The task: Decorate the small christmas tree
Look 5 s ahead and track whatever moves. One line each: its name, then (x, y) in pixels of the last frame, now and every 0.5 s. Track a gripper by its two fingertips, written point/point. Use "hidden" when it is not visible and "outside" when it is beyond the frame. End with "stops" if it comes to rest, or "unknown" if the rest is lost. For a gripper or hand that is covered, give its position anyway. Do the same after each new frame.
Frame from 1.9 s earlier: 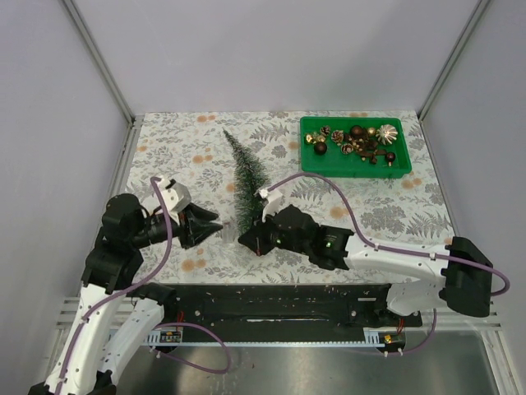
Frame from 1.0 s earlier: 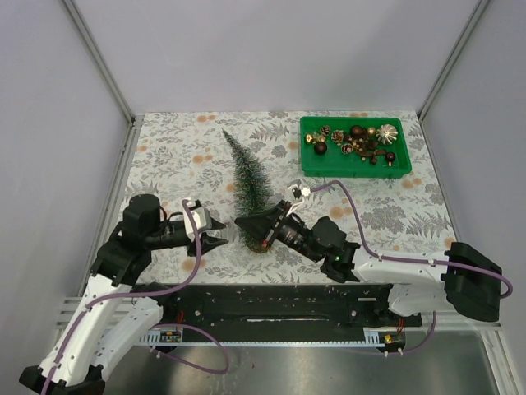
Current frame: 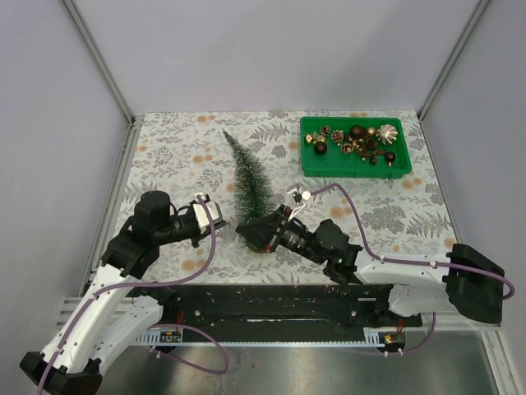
small green christmas tree: (251, 196) (251, 196) (252, 196) (253, 196) (254, 196) (255, 196) (255, 197) (255, 197) (256, 201) (256, 210) (256, 213)
robot's left gripper: (226, 223)/(226, 223) (225, 220)/(230, 251) (233, 232)/(233, 234) (223, 213)/(223, 213) (224, 204)/(224, 204) (221, 198)/(223, 199) (225, 197)/(229, 199) (218, 199)/(223, 201) (224, 197)/(229, 198) (228, 191)/(237, 193) (246, 167)/(259, 173)
robot's right gripper: (236, 227)/(237, 226) (235, 229)/(236, 229) (228, 230)/(229, 230) (239, 239)/(244, 233) (281, 228)/(292, 217) (262, 181)/(285, 170) (234, 147)/(259, 132) (227, 138)/(237, 131) (235, 150)/(236, 148) (235, 165)/(236, 164) (230, 172)/(231, 171)

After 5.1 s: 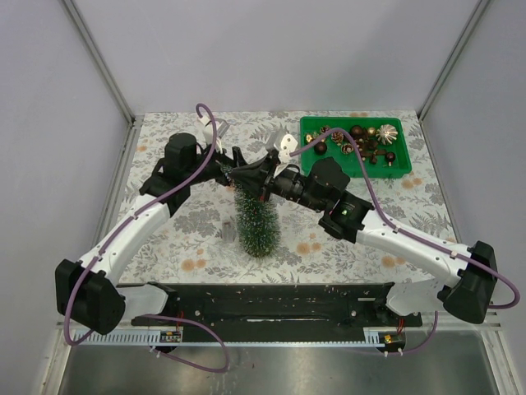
small green christmas tree: (256, 214) (263, 210) (267, 199) (265, 187) (259, 177) (248, 169) (245, 166) (244, 166) (250, 169) (250, 173) (250, 177)
robot's left gripper: (243, 167)/(262, 175) (210, 125)/(237, 130) (184, 145)/(214, 149) (187, 163)/(215, 171) (193, 168)/(219, 178) (194, 167)/(220, 176) (190, 166)/(216, 175) (193, 168)/(218, 177) (192, 172)/(218, 180) stops
robot's right gripper: (230, 172)/(231, 171) (244, 159)/(245, 157) (260, 146)/(262, 145) (250, 155)/(267, 142) (252, 152)/(272, 138) (259, 147)/(279, 138) (238, 137)/(254, 129) (237, 149)/(250, 144) (248, 160)/(248, 160) (249, 164)/(249, 164) (263, 178)/(263, 178)

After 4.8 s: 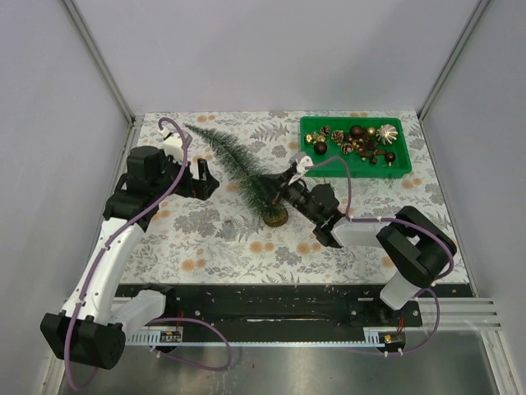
small green christmas tree: (246, 174) (258, 182) (255, 181) (247, 176) (248, 179) (259, 183) (273, 181) stops
robot's left gripper: (193, 175)/(218, 182) (199, 177)/(223, 185) (203, 179)/(225, 188) (203, 180)/(225, 189) (202, 180)/(224, 190) (200, 180)/(223, 189) (200, 180)/(223, 189) (199, 180)/(222, 189) (197, 181)/(220, 189) (190, 184)/(215, 192) (189, 187)/(215, 195)
robot's right gripper: (258, 176)/(258, 176) (272, 182)/(272, 182) (265, 185)/(265, 185) (259, 177)/(259, 177) (259, 185)/(259, 185) (271, 195)/(271, 195) (275, 204)/(279, 201) (275, 216)/(287, 208) (290, 216)/(303, 204) (308, 162)/(338, 159) (344, 119)/(370, 128)

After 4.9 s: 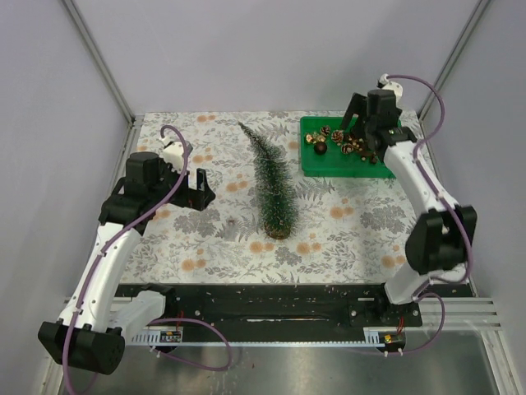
frosted pine cone ornament: (337, 137) (337, 137) (337, 137) (337, 137) (337, 137) (337, 133) (330, 139) (326, 157) (309, 166) (301, 165) (297, 162)
robot's left gripper: (189, 187)/(214, 195) (207, 178)/(229, 186) (213, 172)/(233, 181) (213, 173)/(233, 182) (213, 172)/(234, 182) (215, 158)/(235, 169) (225, 152)/(242, 164) (237, 155)/(250, 164) (243, 160)/(251, 166) stops
robot's right gripper: (346, 122)/(373, 131) (336, 117)/(354, 123) (334, 134)/(351, 140) (332, 137)/(346, 142) (333, 137)/(342, 140) (335, 140)/(344, 143) (325, 143)/(332, 147) (332, 154)/(337, 155) (317, 168)/(319, 169) (300, 168)/(302, 170) (296, 166)/(298, 167)

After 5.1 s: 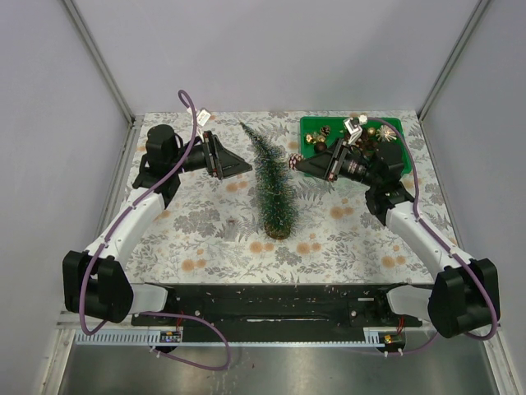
frosted pine cone ornament: (296, 161) (296, 168) (297, 175) (297, 180) (306, 244) (299, 274) (304, 270) stops
frosted pine cone ornament: hidden (347, 150) (347, 150) (347, 150) (347, 150) (347, 150) (347, 150) hidden hidden hidden (330, 156)
robot's left gripper: (244, 160)/(252, 166) (244, 162)/(251, 167) (244, 162)/(251, 168) (244, 163)/(251, 168) (244, 163)/(251, 168) (243, 165)/(251, 171) (242, 167)/(250, 173) stops
robot's right gripper: (296, 165)/(298, 166) (296, 173)/(298, 175) (298, 179)/(300, 180) (298, 179)/(301, 180) (299, 181)/(302, 182) (315, 190)/(327, 195) (341, 143)/(356, 150) (343, 149)/(356, 153) (346, 153)/(355, 155) (345, 155)/(352, 158) (327, 154)/(332, 157)

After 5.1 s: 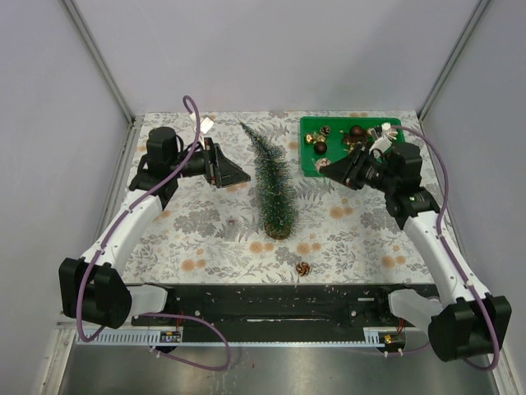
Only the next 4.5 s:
frosted pine cone ornament: (323, 165) (312, 183) (303, 186) (302, 178) (301, 172) (302, 175) (302, 176) (302, 171) (302, 173) (302, 175)
robot's left gripper: (242, 169)/(250, 176) (245, 169)/(252, 175) (252, 172)/(257, 177) (258, 175)/(258, 175) stops
robot's right gripper: (321, 170)/(324, 172) (310, 189)/(312, 190) (303, 191)/(305, 193) (301, 185)/(304, 186) (300, 177)/(302, 177) (301, 182)/(303, 182) (301, 180)/(304, 181) (301, 177)/(304, 177) (302, 193)/(305, 194) (299, 189)/(302, 189)

